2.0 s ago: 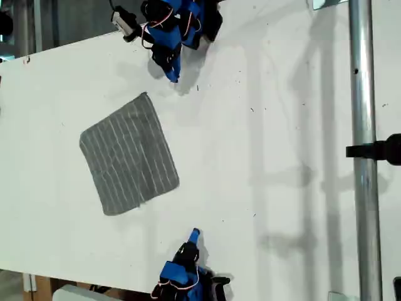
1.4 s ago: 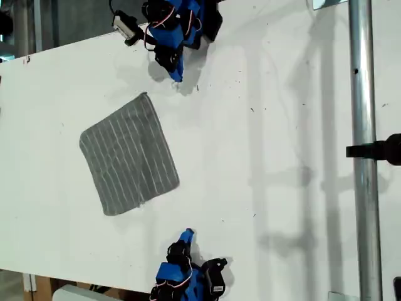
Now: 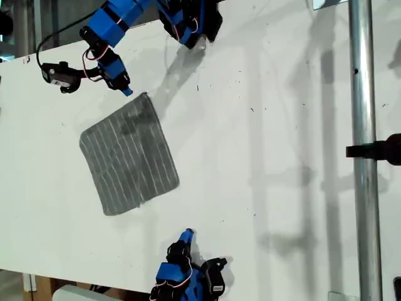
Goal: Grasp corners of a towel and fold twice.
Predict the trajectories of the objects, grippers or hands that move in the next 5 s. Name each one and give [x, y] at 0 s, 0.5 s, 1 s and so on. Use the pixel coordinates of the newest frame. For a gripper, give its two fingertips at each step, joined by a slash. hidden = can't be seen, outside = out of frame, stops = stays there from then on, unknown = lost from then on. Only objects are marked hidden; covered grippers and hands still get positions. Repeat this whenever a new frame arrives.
gray striped towel: [129, 156] [129, 156] [129, 155] [129, 155] [130, 154] [130, 154] [130, 154] [127, 156] [130, 158] [144, 160] [162, 163]
robot's left gripper: [191, 231]/[191, 231] [191, 231]/[191, 231] [191, 231]/[191, 231] [183, 228]/[183, 228] [158, 206]/[158, 206] [151, 182]/[157, 168] [162, 183]/[170, 169] [169, 189]/[169, 187] [169, 190]/[169, 189] [188, 199]/[188, 199] [226, 211]/[226, 211]
robot's right gripper: [128, 94]/[128, 93] [130, 96]/[124, 81] [140, 94]/[137, 87] [142, 99]/[142, 99] [142, 100]/[142, 100] [142, 100]/[142, 100] [142, 100]/[142, 100] [142, 101]/[142, 101] [143, 101]/[143, 101] [166, 104]/[166, 104] [211, 109]/[211, 109]

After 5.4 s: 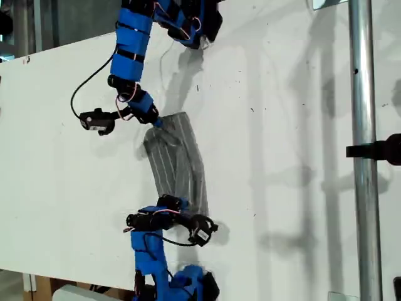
gray striped towel: [176, 165] [157, 176] [161, 176] [164, 176] [165, 176] [165, 176] [165, 176] [165, 176] [166, 173] [168, 152] [177, 119]
robot's left gripper: [186, 208]/[186, 208] [148, 226]/[148, 226] [172, 226]/[172, 226] [181, 224]/[181, 223] [179, 234]/[178, 223] [190, 231]/[190, 231] [198, 228]/[198, 228] stops
robot's right gripper: [157, 124]/[157, 124] [118, 137]/[118, 137] [143, 135]/[143, 135] [156, 137]/[156, 137] [146, 121]/[143, 108] [158, 81]/[160, 69] [160, 81]/[163, 69] [144, 113]/[141, 97] [149, 133]/[144, 117] [160, 128]/[160, 127] [172, 83]/[172, 83]

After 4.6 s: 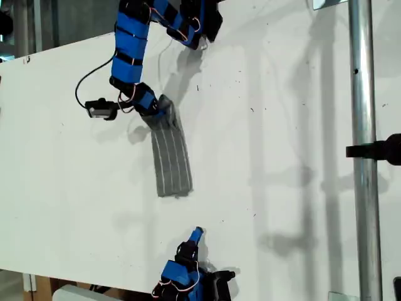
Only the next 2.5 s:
gray striped towel: [169, 147] [178, 116] [176, 128] stops
robot's right gripper: [160, 113]/[160, 113] [170, 101]/[170, 101] [166, 134]/[165, 124] [134, 112]/[134, 111] [155, 86]/[155, 86] [177, 78]/[179, 74]

